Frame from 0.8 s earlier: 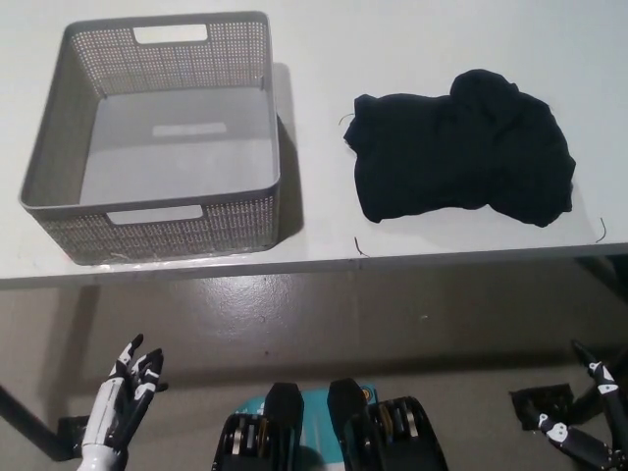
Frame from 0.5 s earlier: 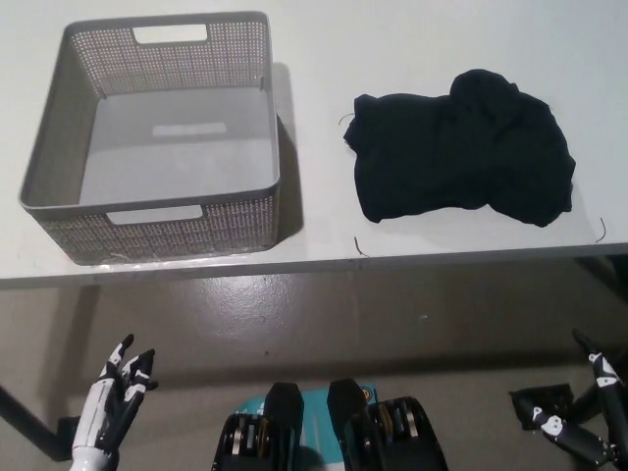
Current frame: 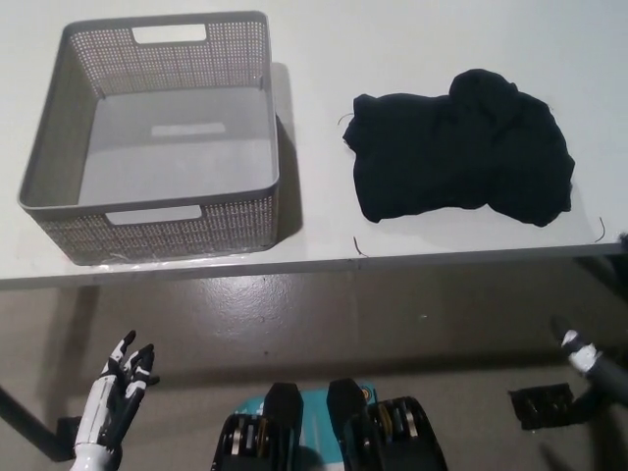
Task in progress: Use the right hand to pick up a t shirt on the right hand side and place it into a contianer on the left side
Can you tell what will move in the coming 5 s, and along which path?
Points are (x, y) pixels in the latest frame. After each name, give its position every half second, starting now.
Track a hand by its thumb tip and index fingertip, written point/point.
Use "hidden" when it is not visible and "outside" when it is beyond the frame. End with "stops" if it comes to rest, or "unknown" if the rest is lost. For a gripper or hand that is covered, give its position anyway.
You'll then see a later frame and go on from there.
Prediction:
black t-shirt: (463, 151) (463, 151) (463, 151) (463, 151) (463, 151) (463, 151) (460, 146) (457, 144) (468, 134) (410, 52) (301, 3)
left robot hand: (151, 345)/(133, 332) (151, 342)/(132, 330) (152, 344)/(133, 326) (153, 345)/(133, 322) (157, 341)/(136, 317) (162, 332)/(142, 307) (164, 323)/(145, 297) (164, 315)/(145, 289) (164, 313)/(146, 288) (165, 318)/(146, 291) (154, 318)/(137, 293)
right robot hand: (554, 320)/(621, 236) (563, 161)/(626, 73) (521, 179)/(570, 91) (484, 198)/(520, 109) (470, 204)/(507, 115) (467, 207)/(502, 121) (477, 189)/(502, 129) (494, 164)/(511, 133) (508, 122)/(533, 94) (473, 37)/(498, 27) (375, 0)/(397, 0)

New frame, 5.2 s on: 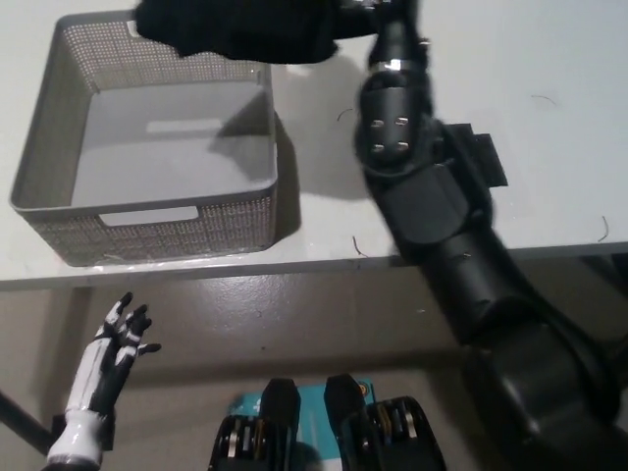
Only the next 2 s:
black t-shirt: (257, 2) (145, 80) (188, 154) stops
left robot hand: (146, 317)/(130, 293) (150, 339)/(132, 312) (160, 335)/(142, 308) (164, 340)/(146, 312) (165, 348)/(146, 320)
right robot hand: (327, 0)/(348, 0) (177, 12)/(186, 0) (139, 77)/(155, 11) (126, 99)/(149, 2) (261, 156)/(281, 51)

